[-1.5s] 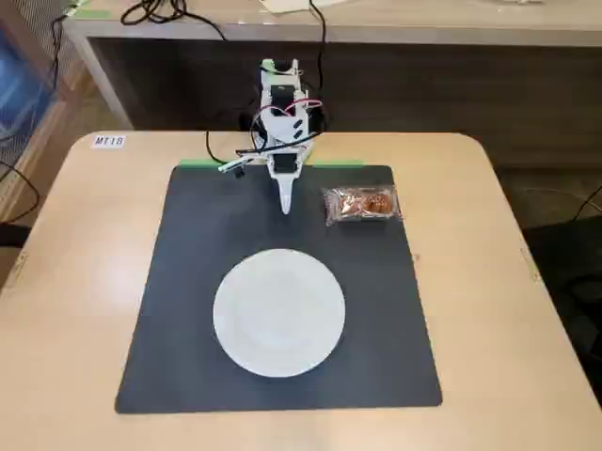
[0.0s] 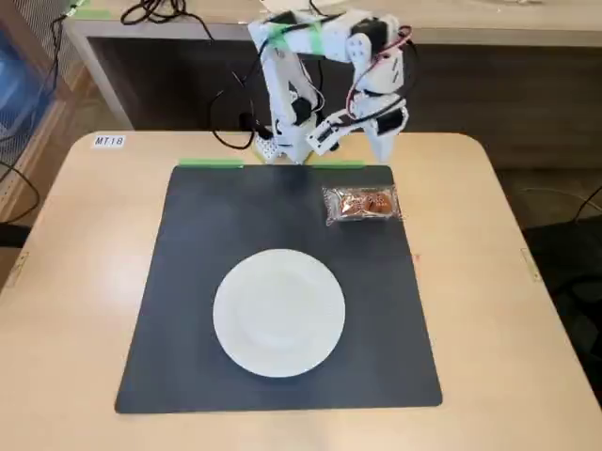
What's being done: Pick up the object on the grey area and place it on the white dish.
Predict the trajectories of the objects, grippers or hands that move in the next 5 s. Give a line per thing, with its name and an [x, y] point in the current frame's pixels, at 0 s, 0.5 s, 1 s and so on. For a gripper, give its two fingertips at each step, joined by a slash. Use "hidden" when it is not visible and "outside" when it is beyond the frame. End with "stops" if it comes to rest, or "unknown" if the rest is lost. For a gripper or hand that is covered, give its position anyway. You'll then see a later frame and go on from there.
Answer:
brown pastry in clear wrapper: [362, 204] [362, 204] [362, 204] [362, 204] [362, 204] [359, 214] [351, 240] [343, 266] [292, 288] [288, 302] [287, 303]
white robot gripper: [384, 163]/[380, 160] [380, 180]/[376, 167] [376, 197]/[372, 174] [372, 211]/[369, 182] [369, 219]/[366, 192] [365, 235]/[361, 208] [359, 260]/[354, 236] [354, 286]/[347, 264] [298, 308]/[296, 285] [290, 325]/[290, 298] [284, 331]/[285, 293]

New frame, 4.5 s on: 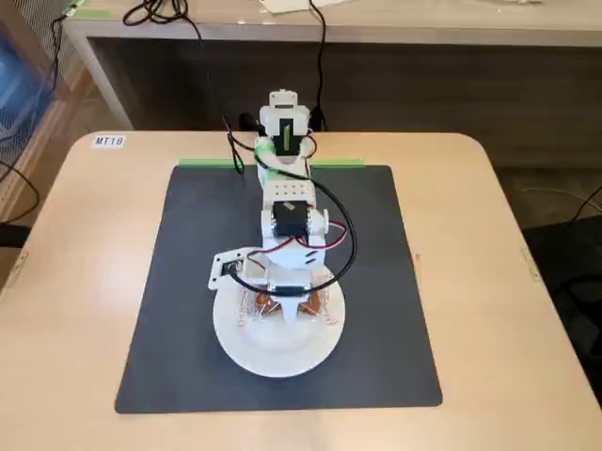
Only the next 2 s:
white robot gripper: [290, 325]/[290, 298] [284, 331]/[285, 293] [279, 304]/[280, 266] [282, 231]/[282, 211] [284, 210]/[284, 201]

